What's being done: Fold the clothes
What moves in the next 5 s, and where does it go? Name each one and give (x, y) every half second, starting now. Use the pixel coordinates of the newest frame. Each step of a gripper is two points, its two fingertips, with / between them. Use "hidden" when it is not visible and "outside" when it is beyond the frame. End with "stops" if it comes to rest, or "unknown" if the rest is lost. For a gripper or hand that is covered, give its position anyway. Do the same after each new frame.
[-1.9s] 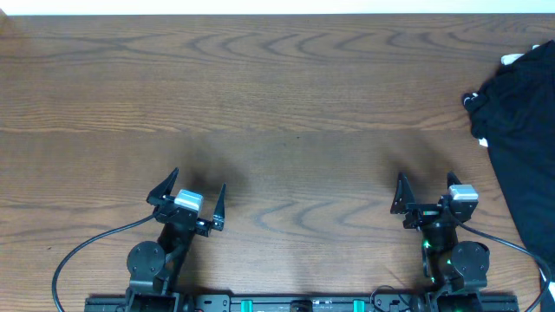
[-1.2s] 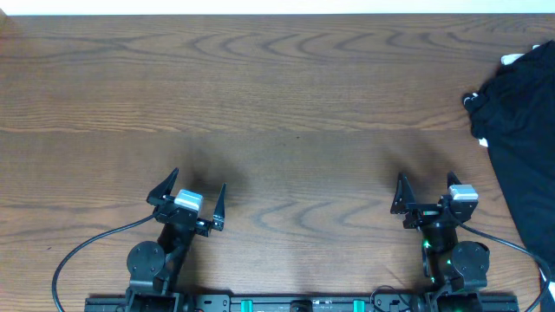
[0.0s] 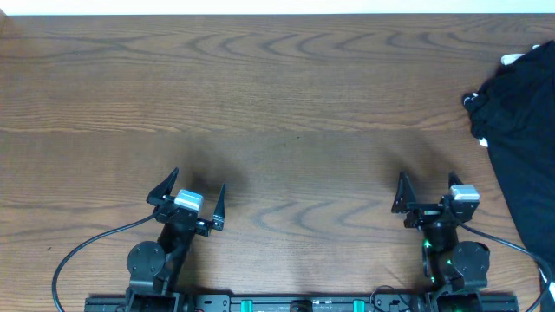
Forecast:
black t-shirt with white logo: (529, 134) (529, 134) (529, 134) (529, 134) (529, 134) (529, 134) (529, 134) (529, 134) (529, 133) (503, 130) (421, 145)
robot's right gripper: (404, 173)/(449, 173) (422, 168)/(470, 171) (439, 111)/(496, 120) (475, 92)/(508, 100) (465, 98)/(487, 103) (455, 100)/(478, 106) (460, 102)/(490, 110) (476, 106)/(480, 107) (479, 96)/(479, 96) (436, 57)/(436, 57) (266, 121)/(266, 121)

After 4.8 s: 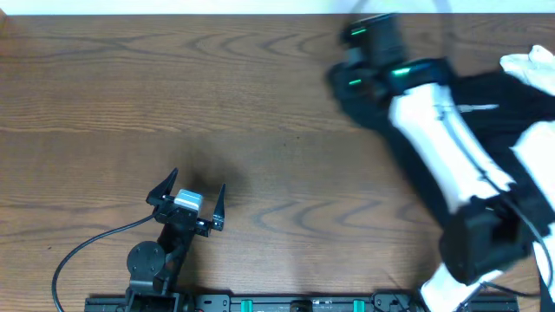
black t-shirt with white logo: (461, 139) (362, 155) stops
robot's left gripper: (184, 166)/(229, 184) (184, 166)/(229, 184) (186, 166)/(231, 186) (185, 166)/(230, 185) (185, 166)/(230, 185) (185, 166)/(230, 185) (185, 166)/(230, 185) (189, 167)/(234, 187) (195, 158)/(239, 181) (209, 108)/(250, 114) (244, 88)/(279, 96)
robot's right gripper: (327, 81)/(327, 81) (224, 165)/(224, 165) (224, 161)/(258, 135) (382, 114)/(433, 111) (430, 147)/(478, 159) (416, 167)/(458, 178) (436, 157)/(476, 176) stops

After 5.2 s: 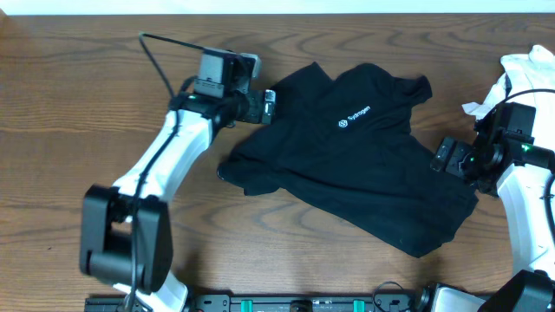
black t-shirt with white logo: (359, 157) (359, 157) (351, 155) (325, 150) (300, 144) (279, 139) (272, 137) stops
robot's left gripper: (250, 88)/(286, 97) (255, 97)/(289, 103) (265, 99)/(298, 106) (280, 108)/(282, 108) (240, 101)/(240, 101) (179, 106)/(185, 103) (151, 94)/(185, 75) (144, 131)/(184, 108) stops
robot's right gripper: (436, 158)/(476, 177) (436, 158)/(476, 177) (436, 158)/(476, 177) (436, 158)/(476, 177) (436, 158)/(476, 177) (436, 158)/(476, 177) (436, 158)/(476, 177) (436, 158)/(476, 177) (435, 140)/(473, 158) (397, 148)/(417, 158) (393, 159)/(407, 168)

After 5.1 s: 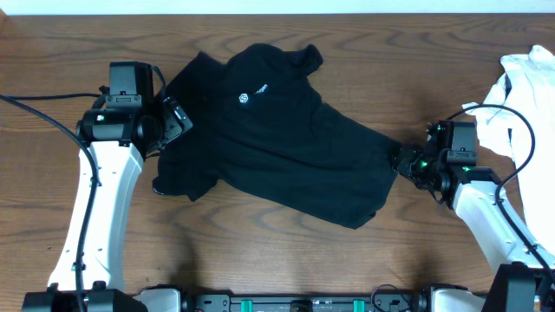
robot's right gripper: (393, 156)/(406, 166) (385, 158)/(399, 168) (375, 156)/(387, 164) (380, 160)/(381, 161) (378, 159)/(385, 162) (376, 167)/(385, 170) (372, 157)/(382, 160) (375, 158)/(386, 160) (377, 161)/(388, 164) (382, 164)/(383, 164) (394, 142)/(394, 142)

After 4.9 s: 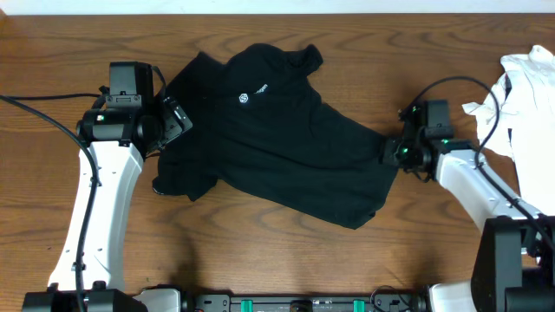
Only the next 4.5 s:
black t-shirt with white logo: (272, 137) (281, 134) (290, 131) (294, 130) (298, 130) stops
robot's right gripper: (387, 152)/(387, 152) (426, 102)/(426, 102) (444, 97)/(444, 97) (454, 90)/(480, 96) (432, 156)/(457, 169) (403, 196)/(420, 207) (375, 211)/(390, 217) (377, 206)/(392, 212) (378, 207)/(387, 211) (364, 208)/(368, 209)

